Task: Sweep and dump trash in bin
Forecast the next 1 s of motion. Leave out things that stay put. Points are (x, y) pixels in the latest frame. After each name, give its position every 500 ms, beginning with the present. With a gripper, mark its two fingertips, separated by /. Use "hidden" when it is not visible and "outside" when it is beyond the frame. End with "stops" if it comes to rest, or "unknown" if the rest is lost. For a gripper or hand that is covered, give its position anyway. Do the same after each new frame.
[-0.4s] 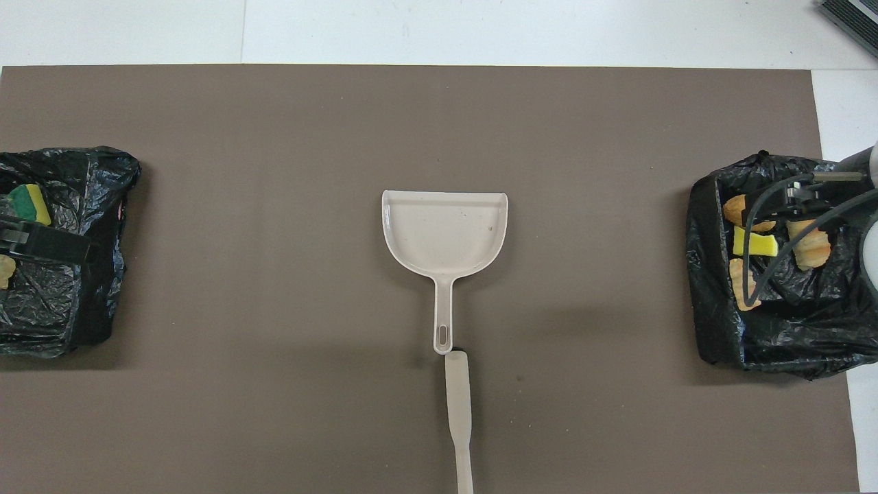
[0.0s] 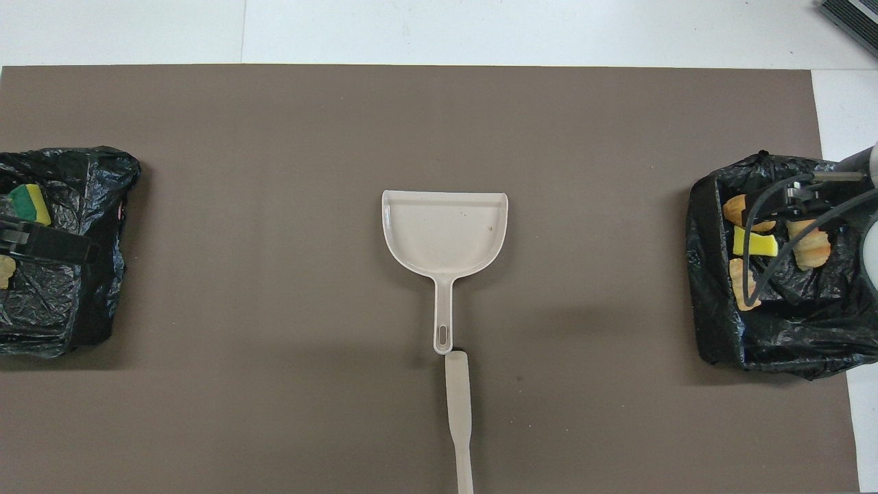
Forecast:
robot's right gripper: (819, 222)/(748, 218) (827, 218)/(755, 214) (868, 226)/(787, 224)

